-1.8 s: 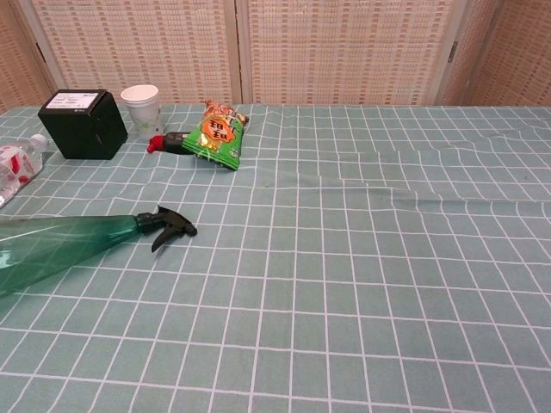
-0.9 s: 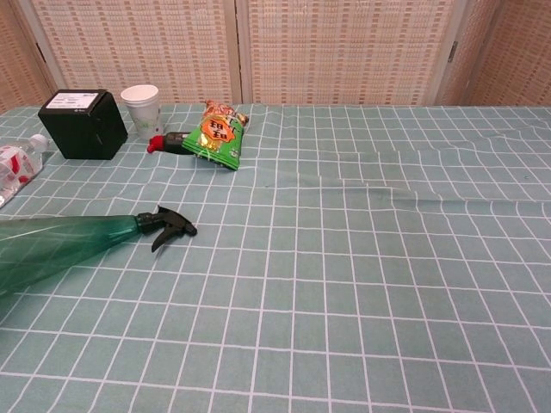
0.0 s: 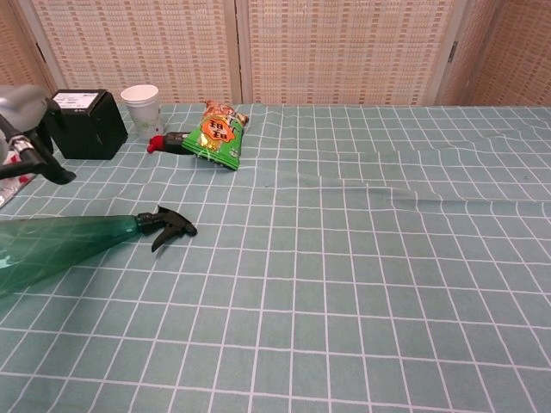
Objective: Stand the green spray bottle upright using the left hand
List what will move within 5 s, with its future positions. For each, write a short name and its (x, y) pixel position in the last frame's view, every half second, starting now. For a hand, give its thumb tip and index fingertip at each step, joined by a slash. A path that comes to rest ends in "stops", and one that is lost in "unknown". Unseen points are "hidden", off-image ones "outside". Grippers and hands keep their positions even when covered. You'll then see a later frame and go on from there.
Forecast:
green spray bottle: (60, 247) (60, 247) (60, 247) (60, 247) (60, 247) (59, 247) (57, 245) (58, 242) (92, 184) (99, 92) (69, 44)
left robot hand: (73, 177)/(65, 129) (77, 204)/(60, 155) (98, 218)/(76, 172) (112, 229)/(100, 185) (114, 240)/(105, 199) (108, 248)/(97, 208) (97, 252)/(90, 211) (97, 241)/(91, 204) (138, 172)/(120, 133) (132, 33)/(100, 23) (68, 1)/(32, 0)

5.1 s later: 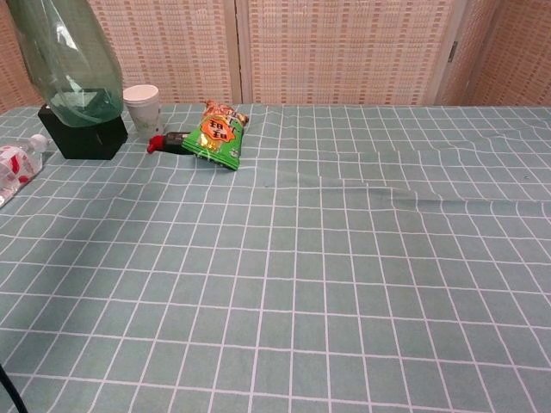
green spray bottle: (62, 36) (47, 76) (48, 105) (47, 124) (47, 130) (53, 136) (60, 137) (66, 136) (80, 136) (88, 136) (91, 135)
left robot hand: (53, 0)/(17, 0) (40, 3)/(4, 0) (45, 47)/(10, 30) (44, 74)/(11, 51) (42, 79)/(11, 56) (45, 84)/(15, 59) (53, 86)/(24, 61) (62, 91)/(38, 59) (84, 105)/(50, 47) (94, 112)/(63, 52) (82, 104)/(55, 47)

